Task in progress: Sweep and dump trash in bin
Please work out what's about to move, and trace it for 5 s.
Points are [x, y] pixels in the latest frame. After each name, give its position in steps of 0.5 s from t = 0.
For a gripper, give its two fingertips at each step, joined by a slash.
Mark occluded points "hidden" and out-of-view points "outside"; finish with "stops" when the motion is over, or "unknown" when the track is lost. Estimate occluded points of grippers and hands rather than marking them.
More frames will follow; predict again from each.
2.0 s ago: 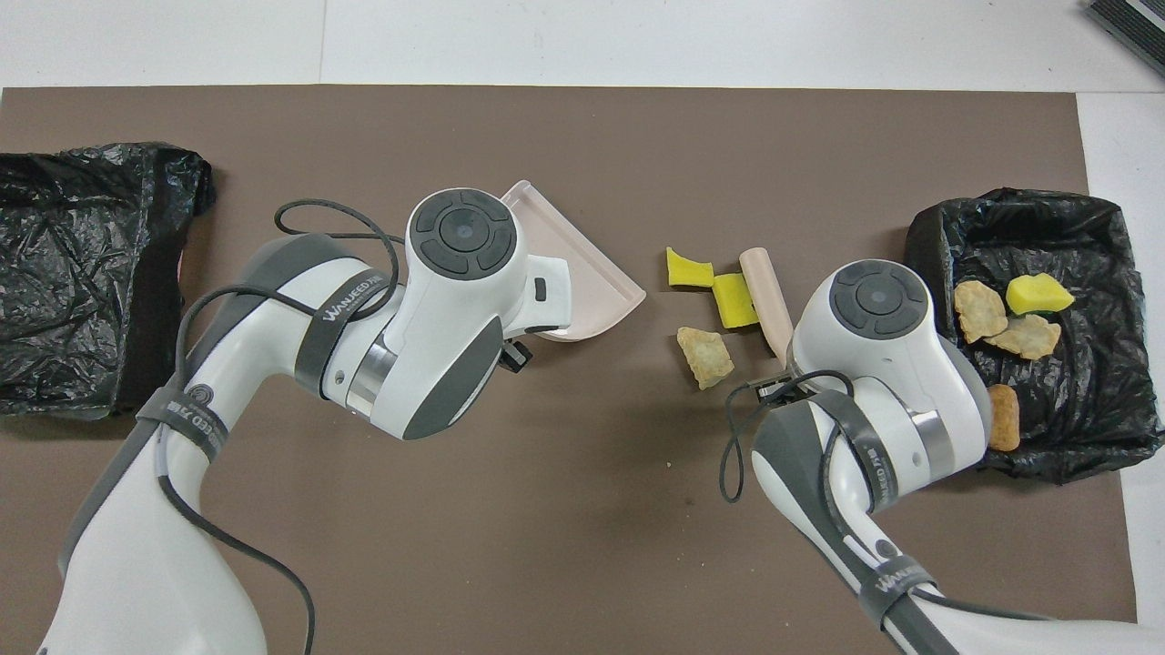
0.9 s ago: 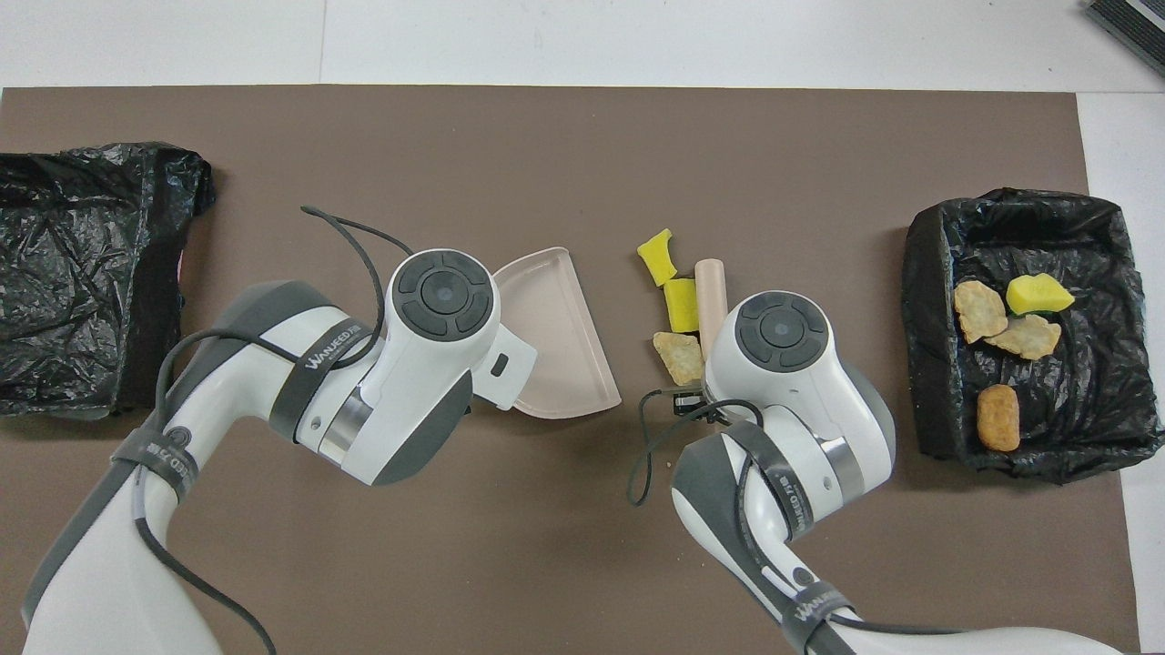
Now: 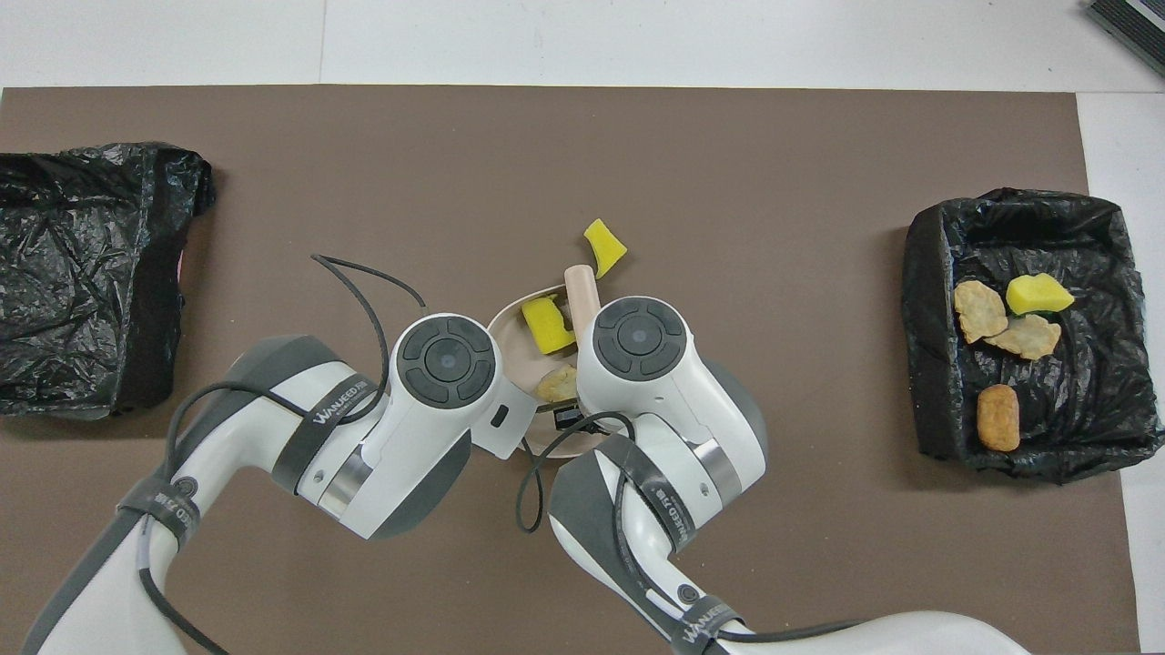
beige dustpan: [539, 373] [534, 371] [525, 359] stops
beige hand brush: [595, 368] [653, 320] [705, 252] [667, 269] [603, 311] [587, 355] [583, 394] [581, 418] [567, 418] [550, 408] [598, 409]
yellow sponge piece: [604, 246] [617, 228] [646, 219] [607, 236] [549, 275] [536, 319] [530, 349] [533, 358] [540, 354] [547, 347] [550, 345]
yellow sponge piece: [548, 324] [601, 306] [652, 256] [620, 278] [570, 324] [559, 363] hidden [561, 417] [568, 403] [579, 381] [588, 377]
bread piece: [561, 384] [566, 379] [556, 361] [549, 361] [542, 367] [537, 386] [532, 398] [532, 398] [541, 393] [553, 388] [562, 388]
robot's right gripper: [618, 420]/[600, 423] [681, 373]/[662, 378] [739, 301]/[721, 308] [716, 298]/[700, 305] [628, 357]/[612, 365] [626, 399]/[608, 407] [620, 458]/[601, 467] [618, 489]/[598, 497] [601, 486]/[580, 492] [567, 474]/[546, 478] [628, 483]/[607, 487]

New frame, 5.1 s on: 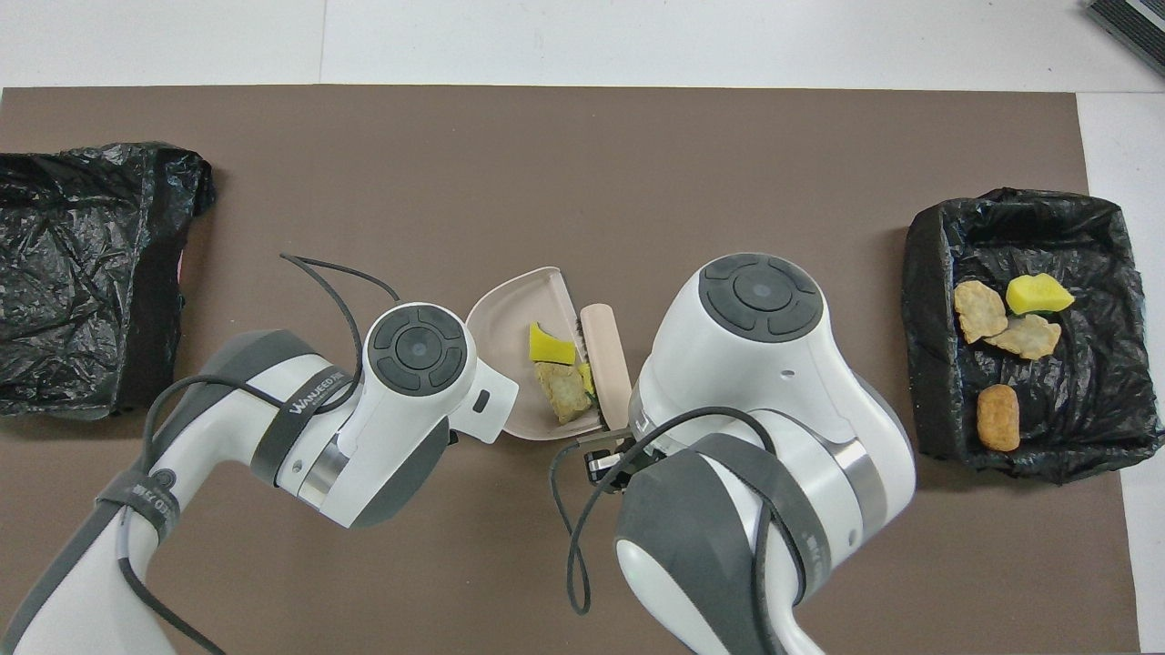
beige dustpan: [517, 358] [512, 358] [501, 355] [476, 330] [411, 294] [261, 252] [127, 261] [34, 276] [0, 289] [0, 285] [0, 269]
beige hand brush: [617, 411] [703, 422] [701, 436] [655, 447] [611, 457] [558, 485] stops
yellow sponge piece: [550, 346] [543, 346] [534, 344] [512, 321] [446, 281] [296, 237] [162, 249] [53, 266] [0, 287] hidden hidden
yellow sponge piece: [590, 378] [590, 386] [576, 391] [554, 368] [488, 336] [345, 287] [197, 303] [76, 331] [11, 346] hidden [61, 331]
bread piece: [562, 389] [552, 389] [538, 391] [514, 370] [449, 336] [308, 297] [178, 317] [56, 326] [0, 331] hidden hidden
robot's left gripper: [433, 405]/[426, 383] [423, 401]/[417, 378] [408, 389]/[404, 366] [380, 366]/[376, 342] [292, 326]/[288, 300] [138, 311]/[130, 284] [7, 326]/[1, 298] outside outside outside outside
robot's right gripper: [651, 484]/[630, 488] [743, 485]/[721, 489] [729, 493]/[709, 496] [675, 501]/[656, 503] [624, 512]/[605, 514] [577, 546]/[558, 548] [598, 526]/[537, 529] [689, 471]/[604, 475] [801, 411]/[713, 419] [971, 346]/[879, 361] [1070, 305]/[972, 306]

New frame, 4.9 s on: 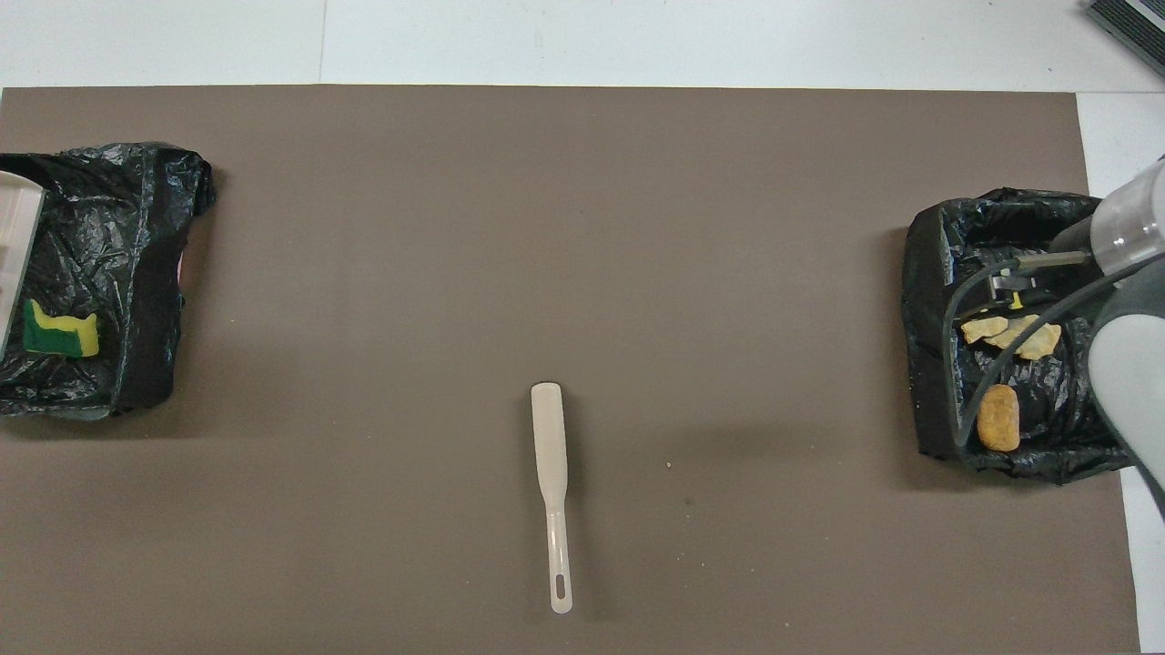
beige dustpan: [0, 269] hidden hidden hidden hidden hidden [91, 189] [211, 178] [326, 163] [408, 155] [450, 146]
yellow sponge piece: [60, 331] [63, 332] [75, 325] [91, 311] stops
bread piece: hidden hidden [56, 272] [80, 257] [80, 257] [80, 257] hidden [80, 257] hidden hidden hidden
robot's left gripper: outside outside outside outside outside outside outside [124, 228]/[112, 203] [287, 241]/[266, 225] [392, 251]/[366, 246] [456, 237]/[431, 238]
robot's right gripper: [1050, 311]/[953, 315] [1079, 310]/[981, 309] [1075, 326]/[979, 322] stops

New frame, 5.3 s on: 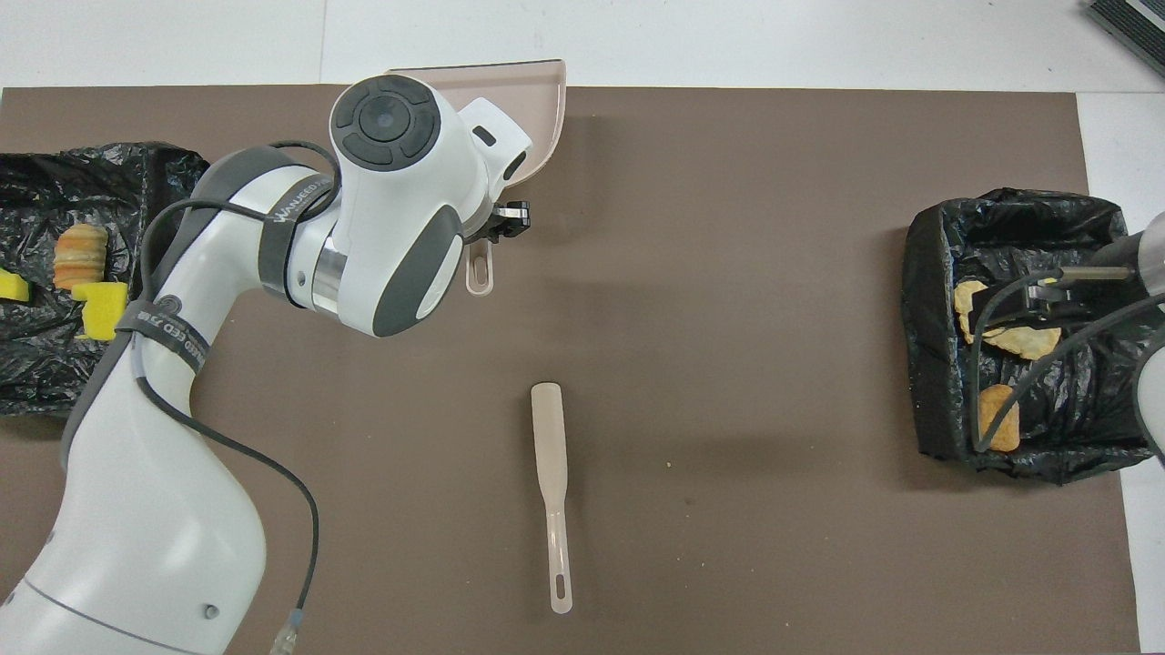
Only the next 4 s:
beige dustpan: [477, 140] [524, 178] [539, 206] stops
robot's left gripper: [492, 233]/[467, 234] [540, 266]/[517, 266] [547, 291]/[524, 290] [556, 287]/[510, 286] [494, 260]/[421, 264] [335, 274]/[247, 270] [210, 294]/[109, 278] [84, 299]/outside [50, 282]/outside

